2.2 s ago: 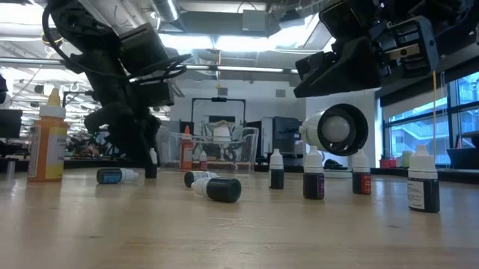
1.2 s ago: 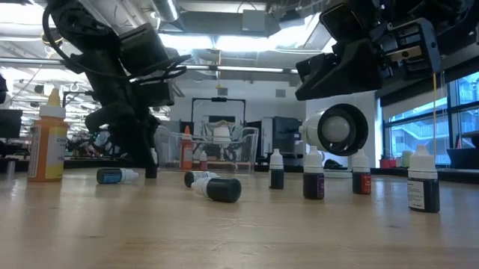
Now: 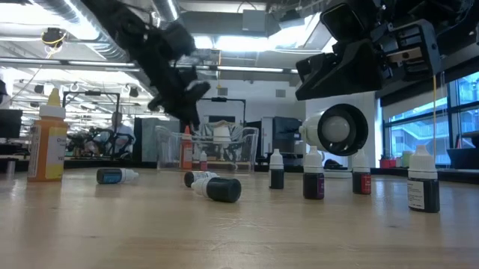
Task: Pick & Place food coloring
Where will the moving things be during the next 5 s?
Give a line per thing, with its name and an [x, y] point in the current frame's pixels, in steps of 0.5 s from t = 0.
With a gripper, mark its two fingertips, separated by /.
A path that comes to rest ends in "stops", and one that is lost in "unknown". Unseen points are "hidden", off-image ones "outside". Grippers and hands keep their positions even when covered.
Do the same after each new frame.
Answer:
small dark dropper bottle: [194, 123] [195, 151] [195, 151] [196, 156] [198, 160] stops
small dark dropper bottle: [276, 170] [276, 170] [276, 170] [276, 170] [276, 170] [276, 170] [276, 170] [275, 170] [263, 114] [237, 84] [237, 138]
robot's left gripper: [194, 126]/[198, 125] [192, 151]/[197, 151] [192, 151]/[197, 151] [192, 151]/[198, 150] [214, 111]/[219, 110] [223, 92]/[227, 91] [223, 92]/[228, 91] [223, 92]/[227, 91] [223, 92]/[227, 91] [216, 65]/[220, 63] [215, 61]/[219, 59]
robot's right gripper: [312, 94]/[298, 97] [312, 94]/[298, 97] [311, 94]/[298, 96] [299, 71]/[287, 77] [284, 106]/[276, 109] [268, 151]/[261, 150] [278, 166]/[271, 164] [276, 169]/[272, 167] [261, 110]/[259, 111] [235, 82]/[236, 83] [233, 137]/[235, 138]

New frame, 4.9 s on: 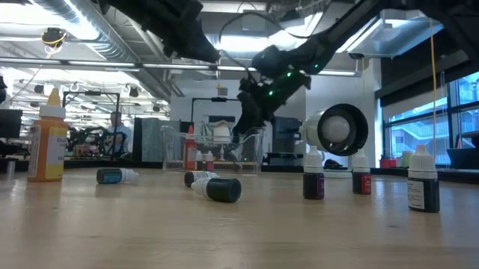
small dark dropper bottle: [237, 137] [237, 145] [237, 145] [238, 145] [238, 146] [237, 154] [237, 162] [237, 168] stops
robot's left gripper: [216, 61]/[219, 59] [215, 61]/[218, 59] [215, 62]/[218, 60] [215, 62]/[218, 60] [215, 61]/[218, 60] [215, 61]/[218, 60] [214, 62]/[218, 61] [220, 58]/[222, 56] [222, 55]/[224, 52] [216, 64]/[219, 57] [150, 110]/[152, 102]
robot's right gripper: [233, 133]/[236, 134] [234, 142]/[237, 143] [233, 142]/[237, 143] [234, 142]/[237, 143] [235, 143]/[238, 144] [234, 144]/[238, 144] [228, 101]/[229, 103] [269, 85]/[265, 89] [287, 100]/[281, 103] [292, 106]/[285, 109] [293, 107]/[285, 110]

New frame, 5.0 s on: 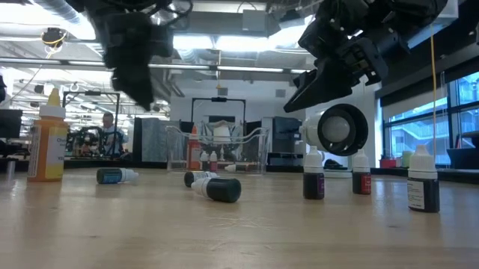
robot's left gripper: [150, 110]/[152, 102] [122, 89]/[125, 83] [123, 88]/[126, 81] [130, 88]/[135, 73] [108, 91]/[114, 74] [67, 113]/[76, 103] [62, 112]/[66, 102] [52, 118]/[60, 112] [42, 124]/[49, 118] [44, 123]/[50, 119] [52, 121]/[55, 117]

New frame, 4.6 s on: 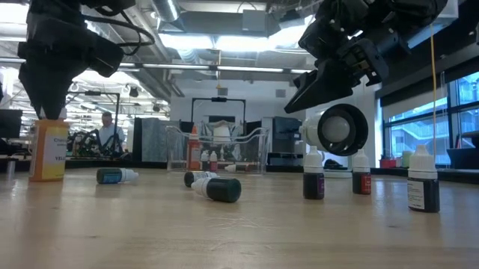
large yellow squeeze bottle: [50, 140] [53, 137] [138, 98] [171, 105] [183, 127] [190, 142] [190, 142] [190, 142] [189, 143] [187, 148] [187, 148]
robot's left gripper: [48, 123]/[53, 118] [52, 121]/[56, 117] [138, 84]/[143, 79] [191, 77]/[197, 75] [191, 114]/[197, 113] [185, 131]/[191, 131] [185, 131]/[191, 131] [185, 131]/[191, 131] [182, 130]/[190, 131] [184, 109]/[192, 108] [200, 48]/[206, 44]

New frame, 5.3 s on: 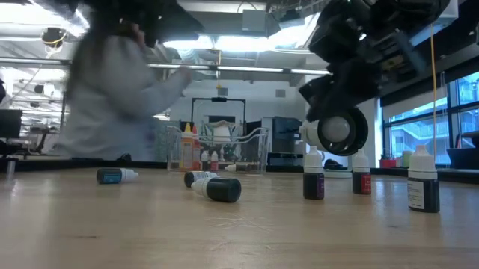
small red-label dropper bottle: [362, 173] [362, 173] [362, 173] [362, 173] [363, 172] [364, 171] [261, 86] [245, 96] [248, 134] [250, 142] [252, 147]
robot's left gripper: [199, 38]/[203, 29] [192, 37]/[195, 28] [192, 37]/[195, 29] [192, 38]/[195, 30] [192, 39]/[195, 31] [192, 39]/[195, 31] [192, 40]/[195, 32] stops
robot's right gripper: [321, 115]/[309, 119] [364, 123]/[349, 126] [348, 91]/[335, 100] [362, 109]/[338, 120] [374, 179]/[354, 178] [364, 174]/[356, 173] [260, 86]/[257, 86] [242, 96]/[243, 97] [244, 138]/[245, 138] [250, 142]/[251, 143] [250, 142]/[251, 143]

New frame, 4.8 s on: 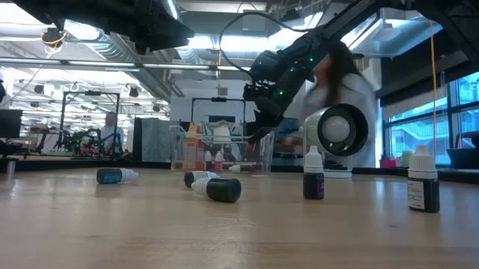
small red-label dropper bottle: [252, 143] [251, 152] [249, 160] [248, 168] stops
robot's left gripper: [190, 43]/[194, 36] [190, 43]/[194, 36] [190, 43]/[194, 36] [190, 42]/[194, 36] [189, 44]/[194, 38] [189, 44]/[194, 38] [193, 37]/[195, 29] [122, 60]/[119, 47] [10, 72]/[18, 64] outside outside
robot's right gripper: [250, 142]/[251, 143] [250, 142]/[251, 143] [250, 142]/[251, 143] [249, 142]/[251, 143] [245, 86]/[245, 90] [288, 75]/[282, 82] [302, 101]/[294, 103] stops

